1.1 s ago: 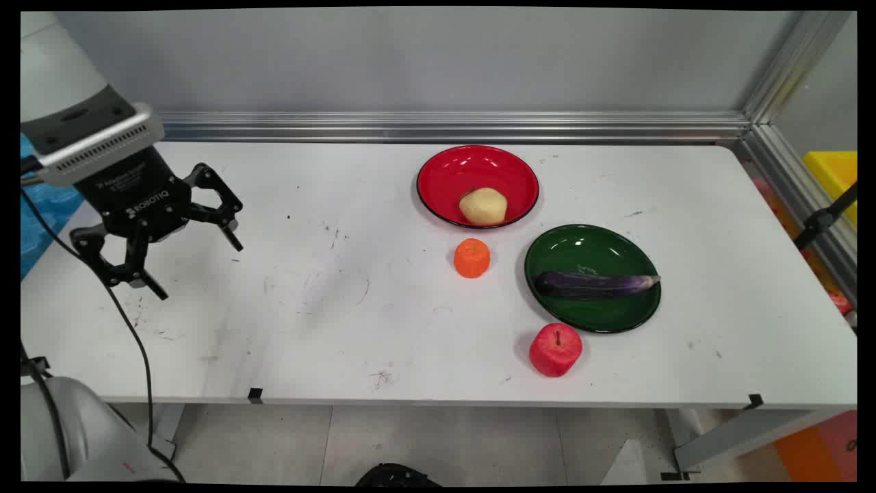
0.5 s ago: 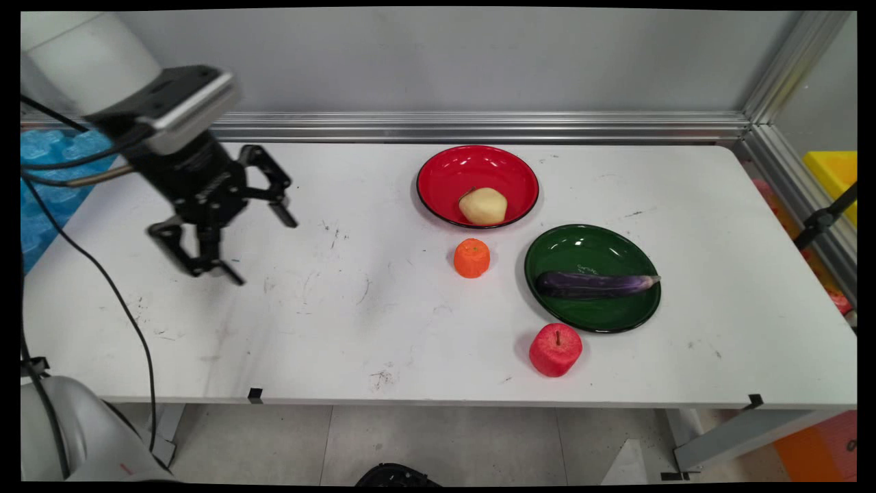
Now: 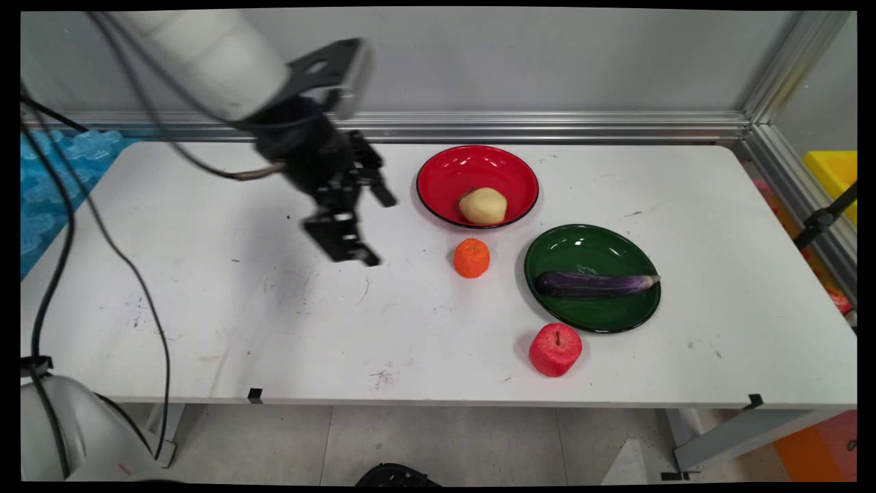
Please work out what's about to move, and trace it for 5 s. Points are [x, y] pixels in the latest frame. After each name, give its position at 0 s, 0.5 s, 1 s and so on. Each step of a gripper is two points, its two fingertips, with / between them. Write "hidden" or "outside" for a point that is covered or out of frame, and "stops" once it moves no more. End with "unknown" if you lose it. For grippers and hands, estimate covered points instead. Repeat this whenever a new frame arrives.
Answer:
purple eggplant: [594, 285] [594, 285] [594, 285] [594, 285] [594, 285] [594, 285] [590, 278] [577, 259] [517, 253] [461, 273] [445, 294]
black two-finger gripper: [375, 263]/[394, 204] [455, 265]/[459, 210] [535, 267]/[523, 217] [579, 278]/[564, 232] [586, 287]/[575, 251] [594, 295]/[586, 270] [590, 292]/[584, 270] [572, 274]/[566, 251] [498, 267]/[501, 245] [440, 288]/[450, 264] [425, 308]/[434, 285]

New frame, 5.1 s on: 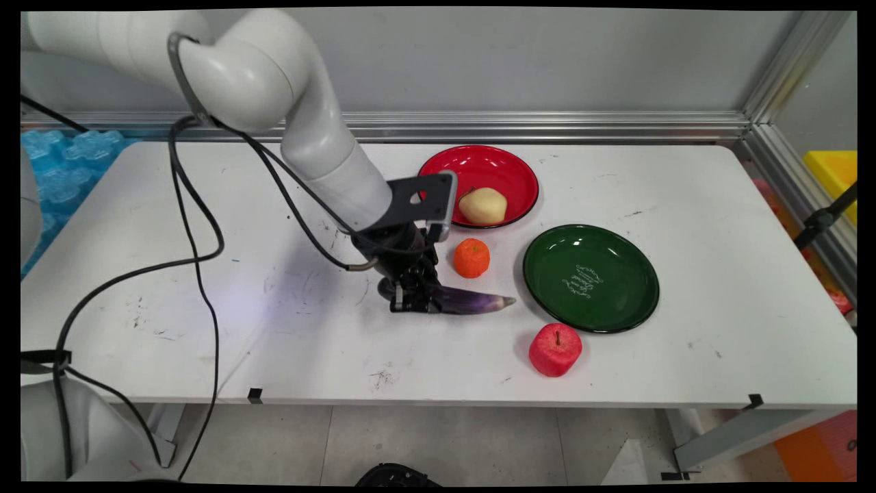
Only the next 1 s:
purple eggplant: [443, 297] [446, 307] [449, 316]
black two-finger gripper: [423, 311]/[433, 288] [427, 323]/[441, 290] [430, 333]/[449, 292]

